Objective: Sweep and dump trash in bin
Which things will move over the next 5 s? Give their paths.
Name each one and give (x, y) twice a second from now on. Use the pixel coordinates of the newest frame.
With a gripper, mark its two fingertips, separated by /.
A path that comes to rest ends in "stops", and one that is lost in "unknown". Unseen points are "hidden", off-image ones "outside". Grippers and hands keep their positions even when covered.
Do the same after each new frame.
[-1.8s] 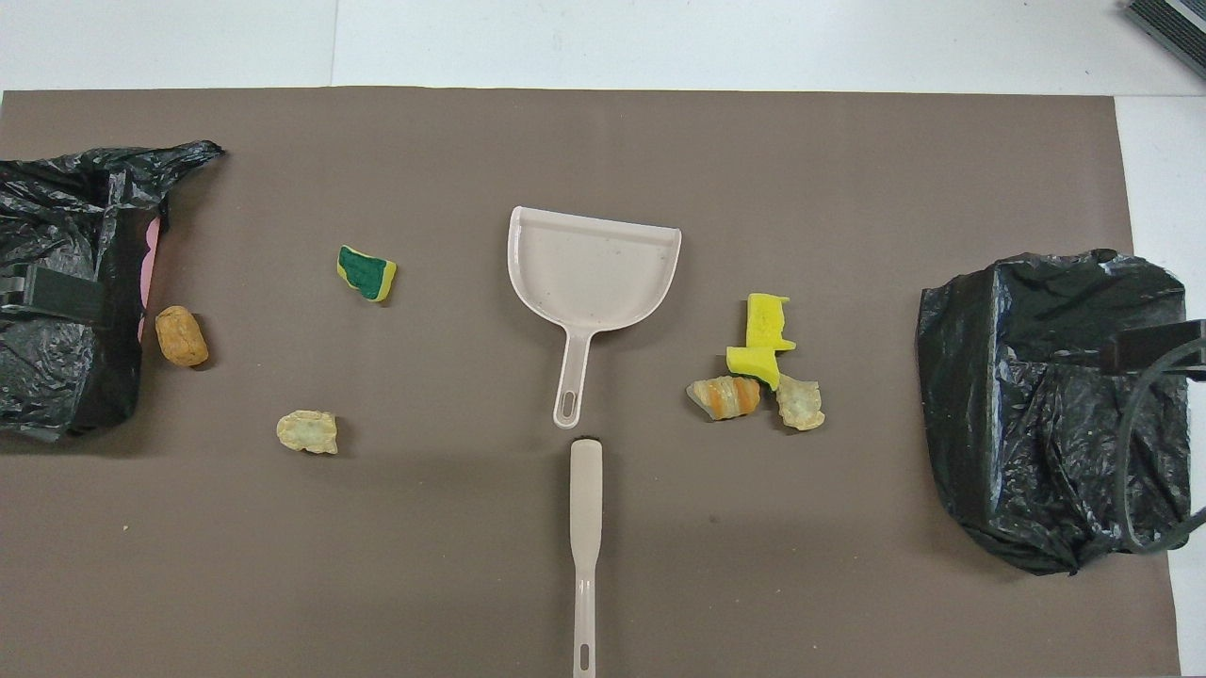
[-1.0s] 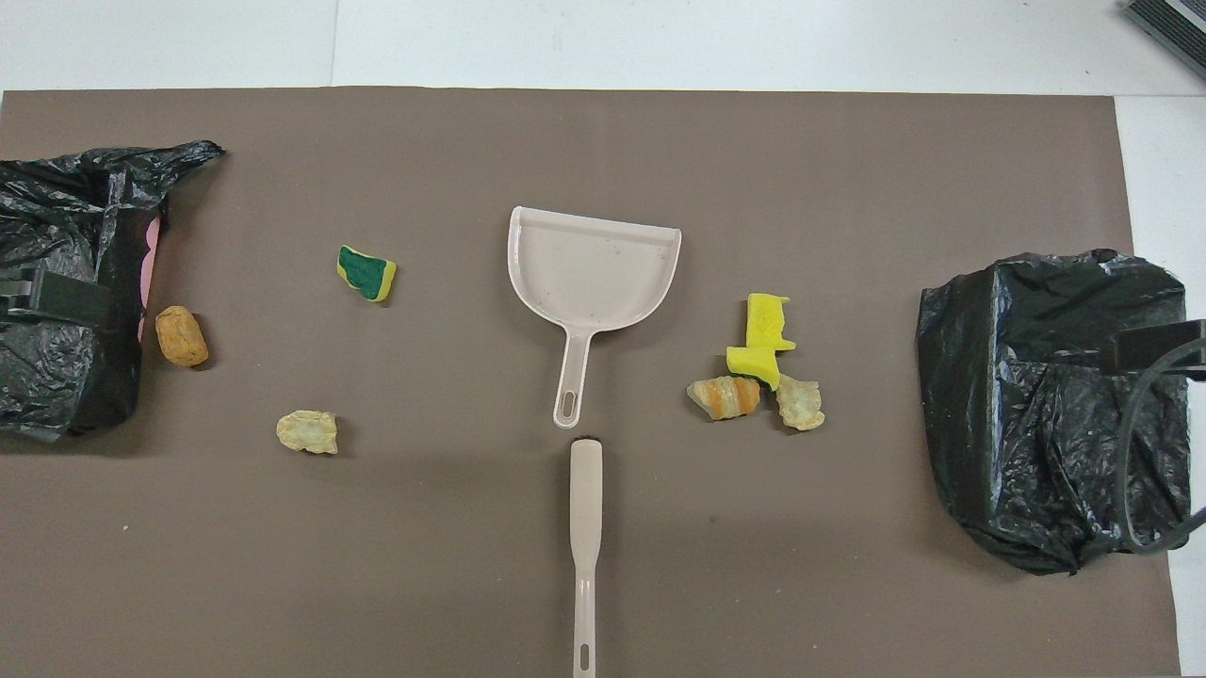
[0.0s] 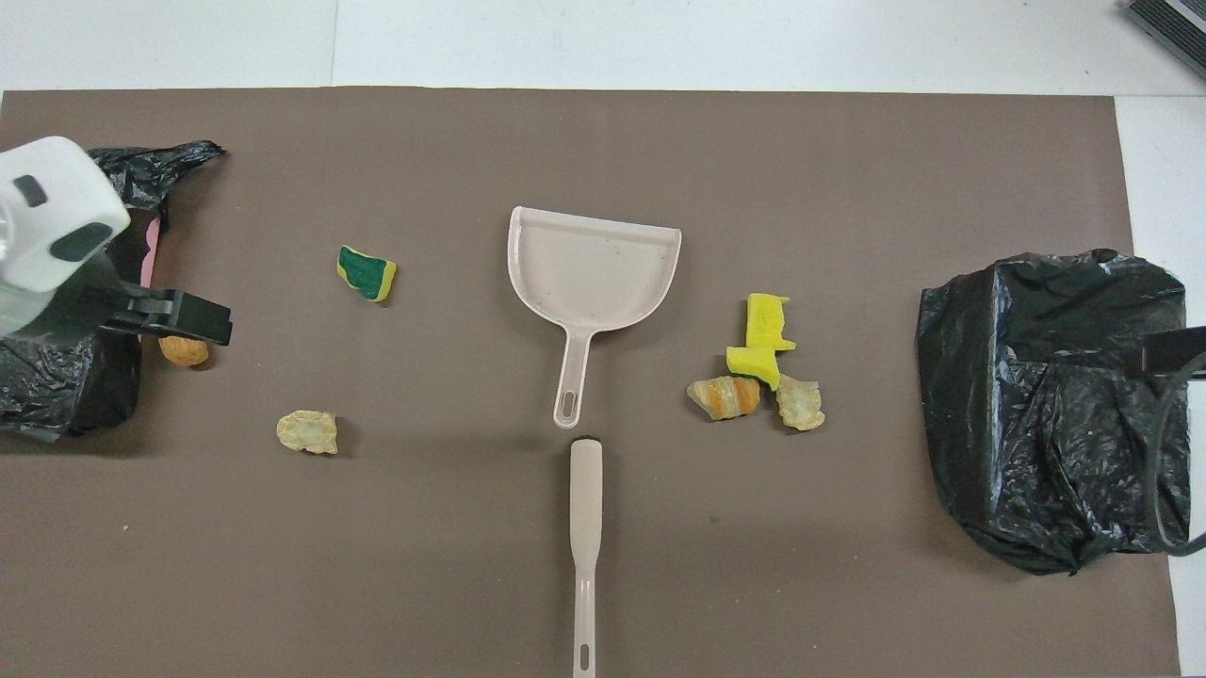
beige hand brush: (586, 554) (586, 554) (586, 554) (586, 554) (586, 554) (560, 552) (473, 488) (345, 412) (196, 388) (206, 395) (268, 403)
brown nugget: (181, 337) hidden (181, 337) (181, 337) (181, 337) (181, 337) (181, 337) (181, 337) hidden hidden (296, 318)
robot's left gripper: (291, 339)/(199, 327) (426, 384)/(344, 374) (492, 463)/(412, 454) (591, 565)/(519, 556) (608, 598)/(559, 591) (578, 591)/(558, 589) (495, 532)/(473, 535) (352, 429)/(330, 435) (195, 415)/(170, 421) (181, 449)/(158, 454) (315, 423)/(293, 427)
robot's right gripper: outside/(1144, 367) outside/(1116, 381) outside/(1104, 386) (1165, 386)/(1058, 378) (1135, 389)/(1032, 382) (1131, 391)/(1029, 384) (1073, 388)/(971, 381) (867, 371)/(780, 349) (697, 369)/(624, 345) (615, 351)/(547, 333) (609, 370)/(543, 355)

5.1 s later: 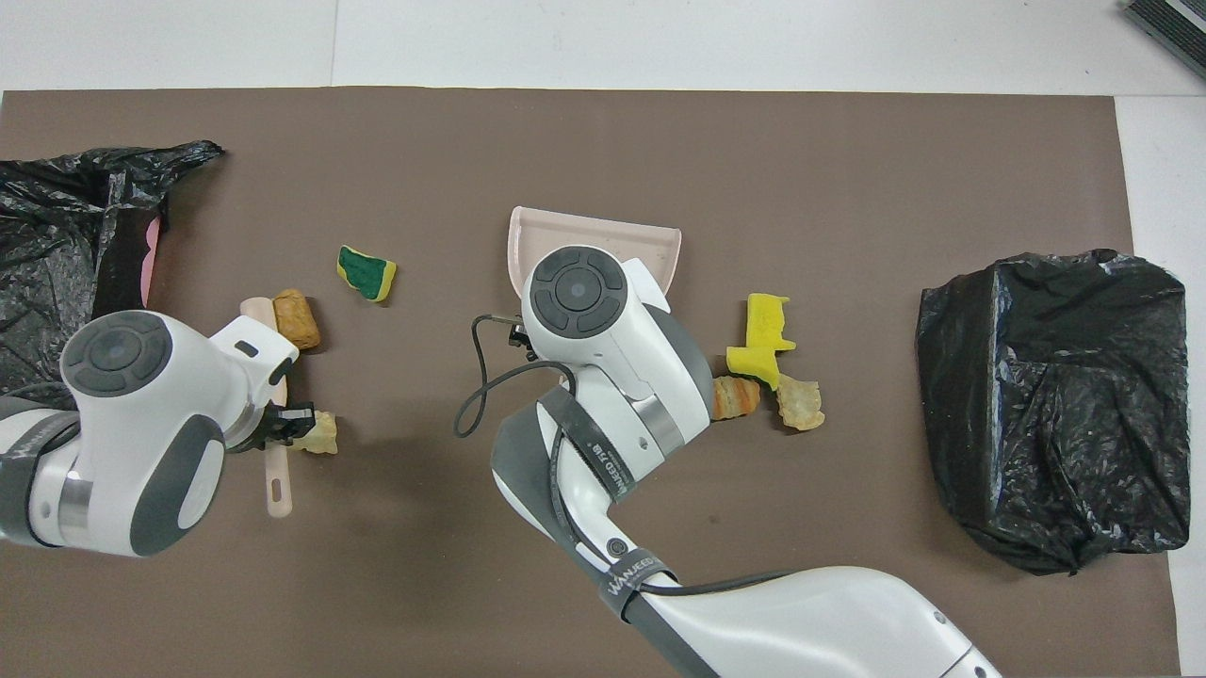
beige dustpan: (590, 286) (590, 286) (562, 273) (557, 317) (536, 351) (521, 369) stops
beige hand brush: (268, 403) (264, 362) (209, 356) (211, 358) (215, 358) (229, 359) (260, 364) (249, 346) (272, 306) (381, 350) (448, 392)
green and yellow sponge piece: (366, 273) (373, 271) (373, 271) (373, 271) (373, 271) (373, 271) (373, 271) (373, 271) (373, 271) (469, 309) (525, 329)
brown nugget: (296, 318) (365, 316) (366, 316) (366, 316) (366, 316) (366, 316) (366, 316) (366, 316) (366, 316) (431, 345) (513, 368)
robot's left gripper: (314, 416)/(292, 420) (222, 387)/(199, 393) (221, 391)/(198, 396) (221, 394)/(198, 400) (221, 395)/(198, 397) (222, 398)/(200, 397) (275, 406)/(255, 403) (240, 383)/(219, 379) (271, 336)/(253, 332) (380, 385)/(363, 379) (463, 442)/(445, 436)
robot's right gripper: (606, 374)/(546, 360) (590, 380)/(567, 381) (653, 345)/(633, 361) (671, 343)/(663, 366) (636, 373)/(631, 397) (634, 382)/(627, 405) stops

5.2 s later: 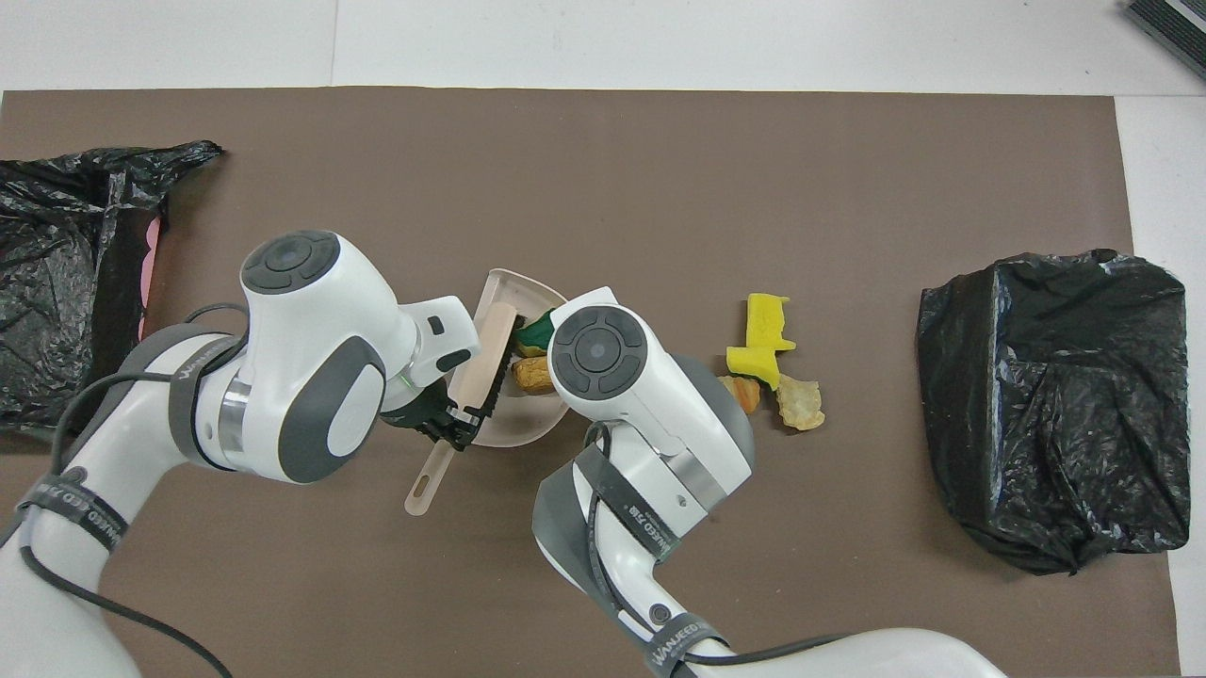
beige dustpan: (520, 367) (522, 365) (520, 369) (527, 387) (537, 401) (537, 401) (537, 401) (539, 401) (656, 312) (824, 292) (1132, 361)
beige hand brush: (465, 405) (328, 360) (269, 406) (260, 464) (320, 495) (440, 484) (480, 470) (428, 428) (352, 398) (376, 407) (463, 478)
green and yellow sponge piece: (539, 333) (539, 328) (538, 332) (542, 348) (546, 362) (546, 362) (546, 362) (548, 362) (676, 272) (838, 253) (1132, 320)
brown nugget: (539, 375) (543, 371) (545, 373) (551, 391) (556, 405) (556, 405) (559, 408) (561, 409) (682, 325) (847, 309) (1164, 365)
pale oblong food scrap: hidden (307, 431) (307, 431) (307, 431) (354, 428) (468, 419) (518, 431) (524, 433) (624, 346) (787, 332) (1120, 412)
robot's left gripper: (445, 428)/(427, 424) (340, 393)/(319, 399) (283, 446)/(261, 458) (289, 522)/(268, 535) (366, 507)/(346, 518) (460, 508)/(440, 513) (499, 502)/(479, 505) (398, 440)/(377, 447) (370, 432)/(349, 438) (409, 449)/(387, 454) (481, 514)/(459, 517)
robot's right gripper: (635, 386)/(627, 409) (637, 384)/(629, 406) (642, 374)/(638, 397) (654, 395)/(651, 419) (656, 397)/(653, 421) (657, 398)/(654, 422) (657, 398)/(654, 422) (676, 391)/(671, 416) (815, 340)/(804, 367) (1109, 334)/(1101, 364) outside

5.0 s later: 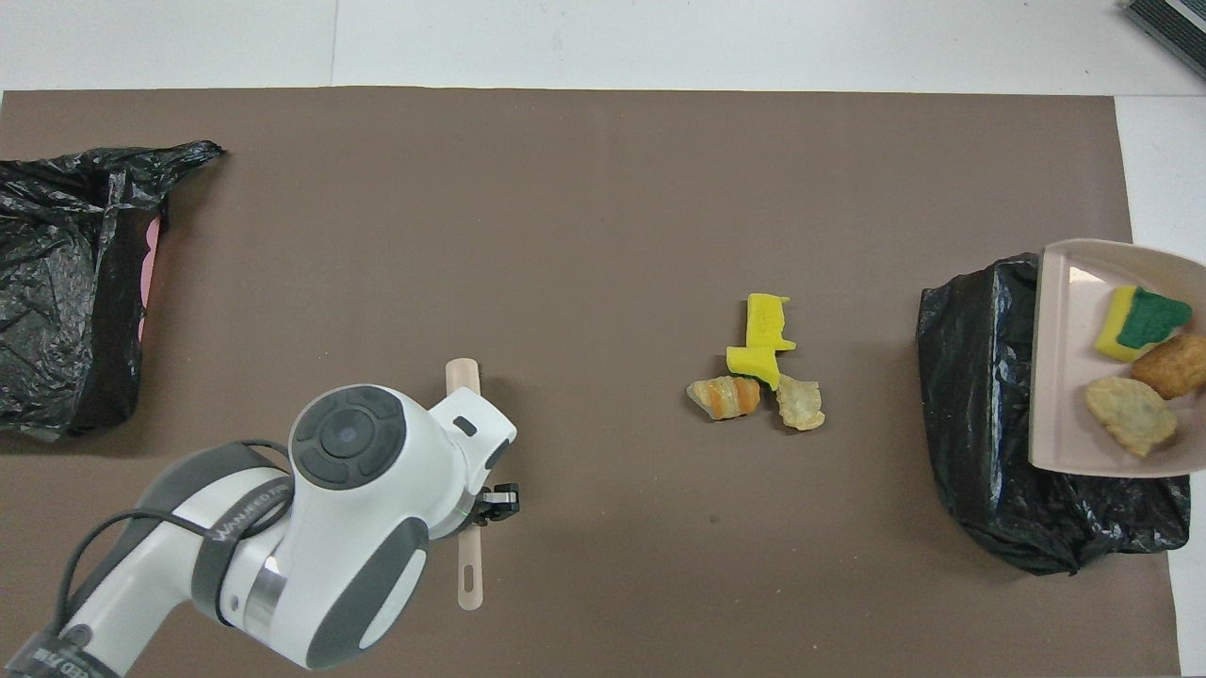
beige dustpan: (1142, 363) (1180, 410) (1182, 418) (1185, 419) (1204, 423) (1194, 492) (1098, 403) (960, 340) (790, 291) (660, 268) (623, 258)
beige hand brush: (465, 480) (526, 537) stops
green and yellow sponge piece: (1142, 322) (1178, 372) (1165, 381) (1083, 387) (1091, 392) (1089, 394) hidden (1089, 394) hidden (1089, 394) (1089, 394)
brown nugget: (1174, 367) (1204, 407) (1194, 411) (1117, 419) (1114, 448) (1114, 446) hidden hidden hidden (1114, 446) (1114, 446)
pale oblong food scrap: (1131, 414) (1165, 462) (1158, 469) (1099, 469) (1050, 458) (1050, 458) hidden (1050, 458) hidden (1050, 458) (1050, 458)
robot's left gripper: (483, 517)/(462, 519) (541, 572)/(521, 574) (532, 517)/(464, 526) (391, 429)/(310, 437) (215, 384)/(131, 383) (117, 321)/(18, 320) (101, 314)/outside stops
robot's right gripper: outside outside outside outside outside outside outside (1091, 456)/(1060, 474) (844, 417)/(814, 423) (688, 375)/(662, 377) (566, 343)/(542, 342)

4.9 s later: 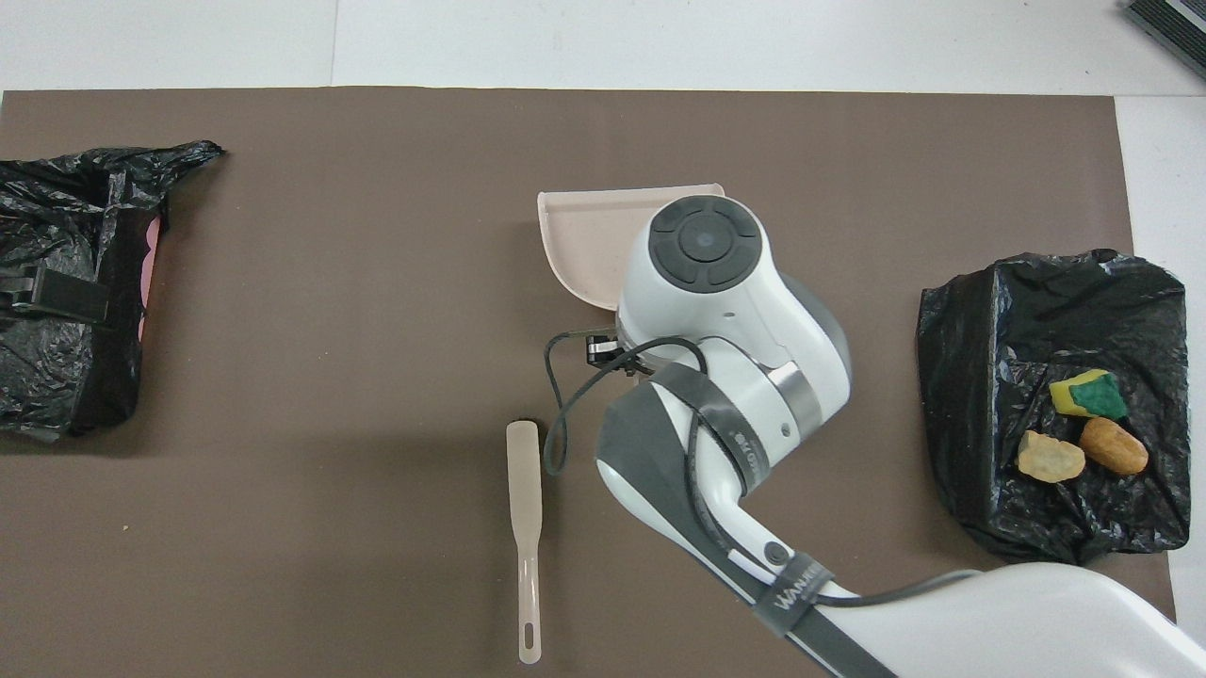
beige dustpan: (633, 260) (545, 239) stops
beige hand brush: (526, 539) (526, 539) (526, 539) (526, 539) (526, 539) (526, 538) (530, 532) (540, 523) (649, 481) (795, 420) (842, 393)
robot's left gripper: (101, 314)/outside (101, 314)/outside (101, 314)/outside (101, 314)/outside (101, 314)/outside (101, 314)/outside (101, 314)/outside (101, 314)/outside (110, 319)/(6, 316) (218, 319)/(120, 303) (387, 353)/(303, 336)
robot's right gripper: (573, 347)/(549, 347) (558, 337)/(535, 337) (580, 324)/(511, 323) (618, 400)/(531, 402) (583, 549)/(502, 555) (567, 609)/(493, 618) (550, 600)/(510, 604) (552, 578)/(532, 579) (664, 547)/(640, 547) (819, 481)/(795, 483) (891, 429)/(869, 433)

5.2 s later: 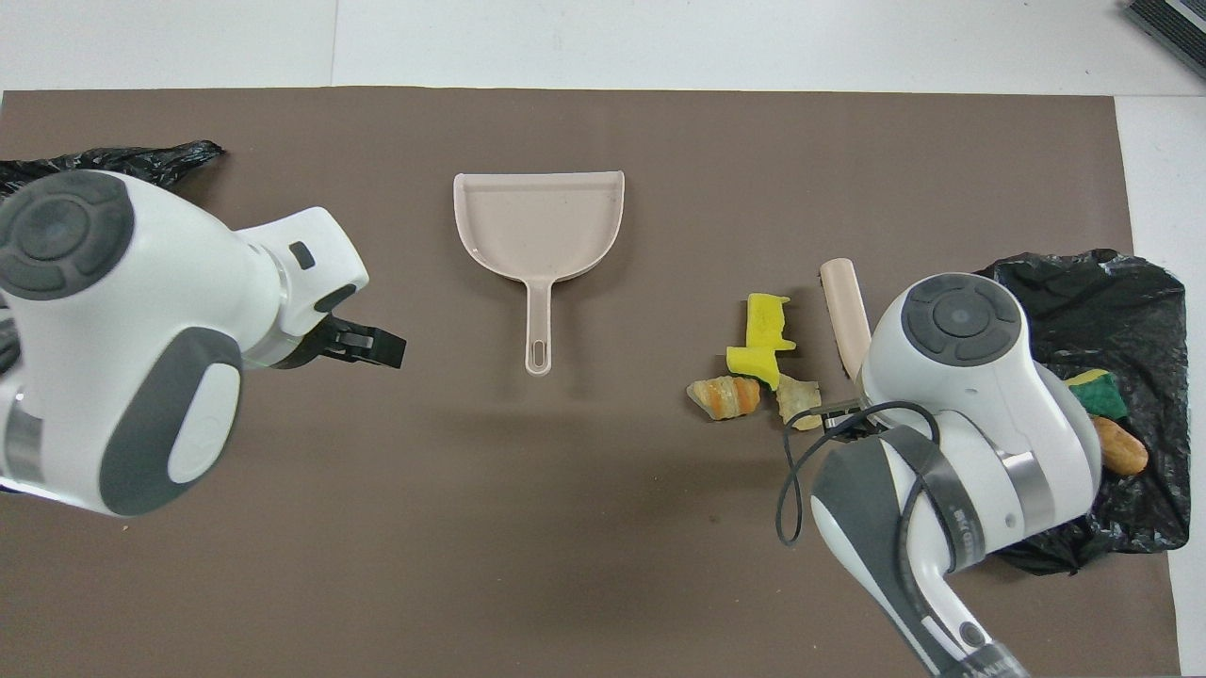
beige dustpan: (539, 241) (539, 241) (539, 241) (539, 241) (541, 241) (529, 229) (502, 211) (501, 256) (507, 310) (526, 345) (552, 379)
beige hand brush: (863, 380) (780, 403) (807, 390) (836, 405) (852, 416) (849, 417) (844, 418) (828, 427) (809, 437) (797, 440) (786, 443)
yellow sponge scrap: (761, 341) (722, 345) (710, 343) stops
orange striped croissant piece: (726, 397) (701, 401) (687, 405) stops
pale jagged food scrap: (799, 403) (756, 405) (744, 408) stops
robot's left gripper: (453, 388)/(375, 371) (540, 343)/(466, 340) (557, 311)/(485, 311) (583, 334)/(515, 331) (568, 321)/(525, 322) (544, 317)/(520, 317) (455, 296)/(433, 287) (409, 321)/(396, 301) (405, 355)/(401, 331) (443, 402)/(440, 377) (446, 405)/(444, 381)
robot's right gripper: (871, 436)/(850, 440) (811, 452)/(791, 457) (834, 442)/(812, 444) (886, 471)/(862, 474) (886, 471)/(863, 474) (879, 474)/(856, 477) (877, 475)/(854, 478) (855, 486)/(834, 489) (832, 496)/(811, 499) (813, 497)/(792, 501) (709, 513)/(689, 513)

